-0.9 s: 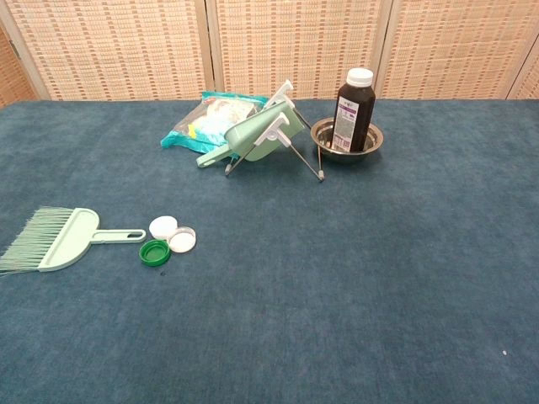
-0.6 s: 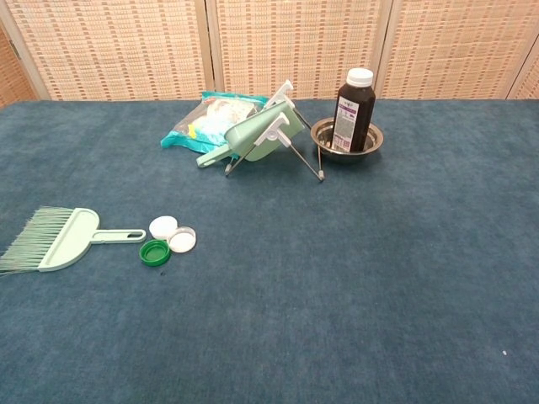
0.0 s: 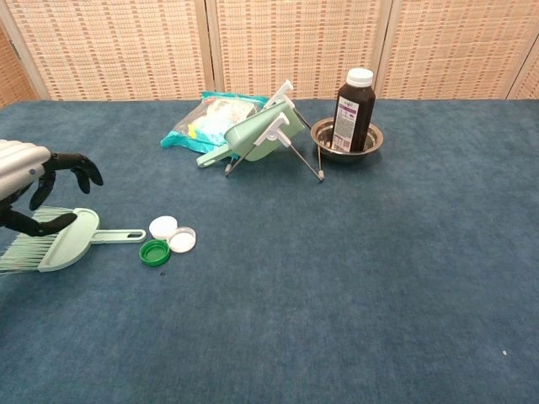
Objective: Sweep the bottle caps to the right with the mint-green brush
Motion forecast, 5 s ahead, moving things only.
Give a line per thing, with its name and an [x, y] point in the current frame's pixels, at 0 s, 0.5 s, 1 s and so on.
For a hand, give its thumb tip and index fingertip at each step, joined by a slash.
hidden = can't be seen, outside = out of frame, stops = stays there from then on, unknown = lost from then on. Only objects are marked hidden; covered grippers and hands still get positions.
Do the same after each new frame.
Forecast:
mint-green brush: [64, 239] [64, 239] [64, 239] [63, 239] [72, 228] [108, 215] [143, 217] [204, 231] [232, 208] [122, 193] [56, 250]
green bottle cap: [155, 252] [155, 252] [155, 252] [155, 252] [155, 252] [155, 252] [155, 252] [205, 263] [242, 273] [248, 275] [248, 275]
white bottle cap: [163, 228] [163, 228] [163, 228] [163, 228] [163, 228] [163, 228] [163, 228] [215, 233] [255, 235] [262, 236] [262, 236]
translucent white bottle cap: [181, 240] [181, 240] [181, 240] [181, 240] [181, 240] [181, 240] [181, 240] [230, 249] [263, 256] [269, 257] [269, 257]
five-fingered robot hand: [74, 216]/[100, 183] [108, 237]/[129, 202] [122, 247]/[141, 221] [116, 240]/[126, 222] [121, 218]/[127, 198] [138, 185]/[141, 171] [165, 176]/[165, 166] [233, 193]/[232, 180] [259, 175]/[259, 161] [157, 184]/[164, 163] [105, 247]/[136, 212]

